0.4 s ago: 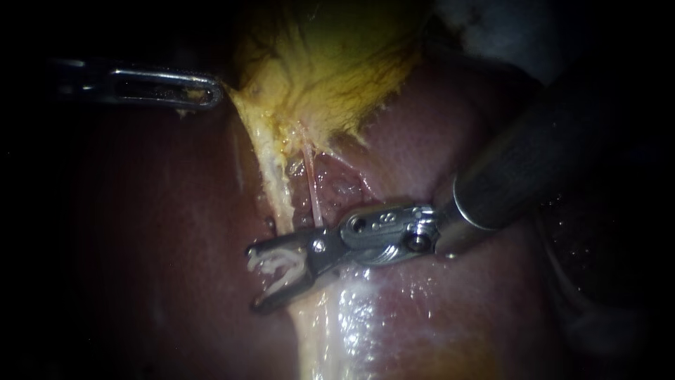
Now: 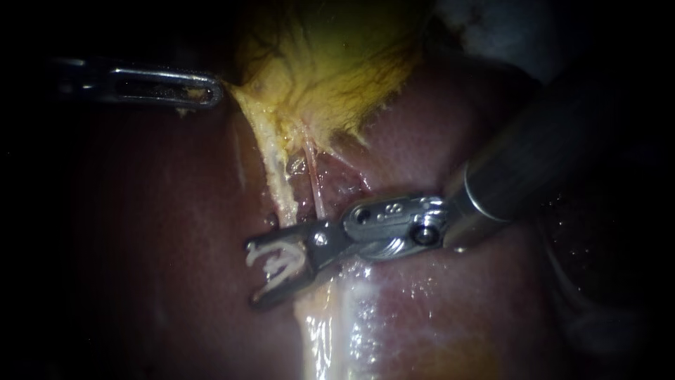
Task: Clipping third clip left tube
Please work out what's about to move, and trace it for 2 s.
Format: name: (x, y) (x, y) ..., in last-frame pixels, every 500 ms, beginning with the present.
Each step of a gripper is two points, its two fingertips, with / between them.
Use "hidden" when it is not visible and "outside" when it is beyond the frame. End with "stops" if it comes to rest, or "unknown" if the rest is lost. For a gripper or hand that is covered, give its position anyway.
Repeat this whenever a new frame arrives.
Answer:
white surgical clip: (280, 263) (311, 240) (336, 224) (312, 216) (287, 209)
right gripper (clip applier): (248, 246)/(254, 304) (271, 220)/(282, 287) (302, 207)/(311, 261) (280, 203)/(286, 248) (258, 199)/(262, 234)

